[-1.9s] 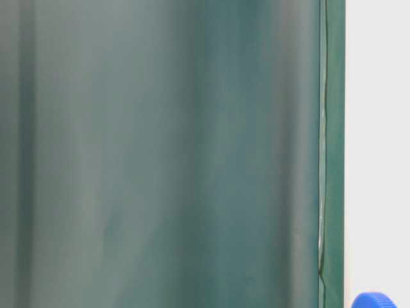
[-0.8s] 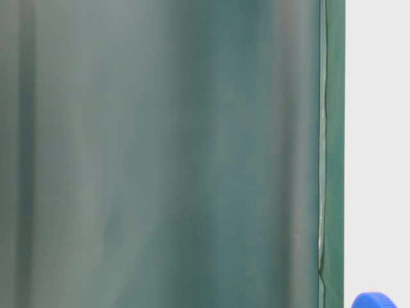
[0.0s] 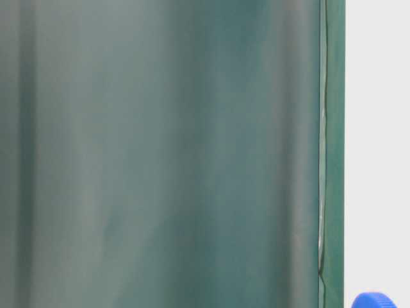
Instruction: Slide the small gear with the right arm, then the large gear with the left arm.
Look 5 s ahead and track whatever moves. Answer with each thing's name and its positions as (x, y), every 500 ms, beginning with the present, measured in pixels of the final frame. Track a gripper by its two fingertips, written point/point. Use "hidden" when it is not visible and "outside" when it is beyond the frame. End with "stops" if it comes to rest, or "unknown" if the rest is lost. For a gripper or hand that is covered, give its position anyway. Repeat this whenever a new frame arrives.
small blue gear: hidden hidden hidden hidden hidden hidden (375, 18) (375, 181) (384, 250) (386, 263) (386, 261)
right gripper: outside outside outside outside outside outside (357, 6)/(358, 3) (355, 184)/(357, 180) (365, 262)/(367, 257) (367, 276)/(369, 271) (368, 273)/(370, 268)

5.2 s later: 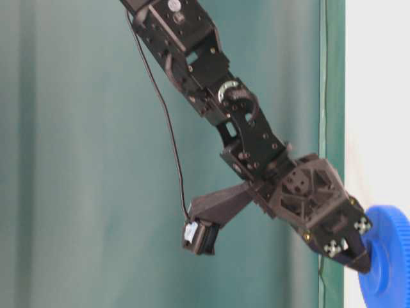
small blue gear: (386, 261) (382, 150) (378, 39) hidden hidden hidden hidden hidden hidden hidden hidden
right gripper: (368, 271)/(370, 267) (364, 151)/(365, 147) (360, 30)/(361, 27) outside outside outside outside outside outside outside outside

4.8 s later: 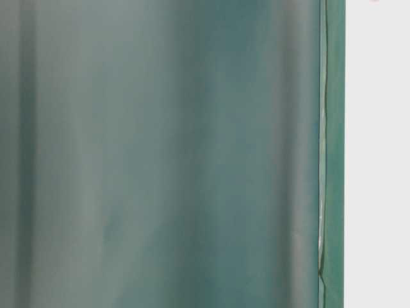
large blue gear: hidden hidden (372, 304) (377, 247) (378, 173) (377, 98) (377, 42) (377, 61) (378, 136) (374, 240) (374, 289)
left gripper: outside outside outside (359, 241)/(358, 235) (358, 173)/(357, 168) (357, 94)/(356, 89) (357, 36)/(356, 31) (358, 57)/(357, 52) (360, 137)/(359, 132) (354, 238)/(353, 232) outside

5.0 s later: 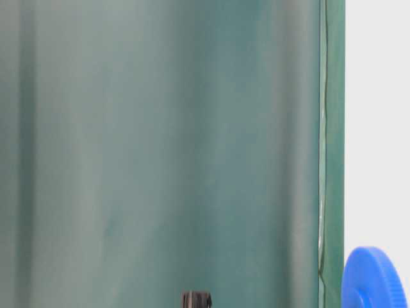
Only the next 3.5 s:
large blue gear: (374, 289) (373, 295) (372, 299) stops

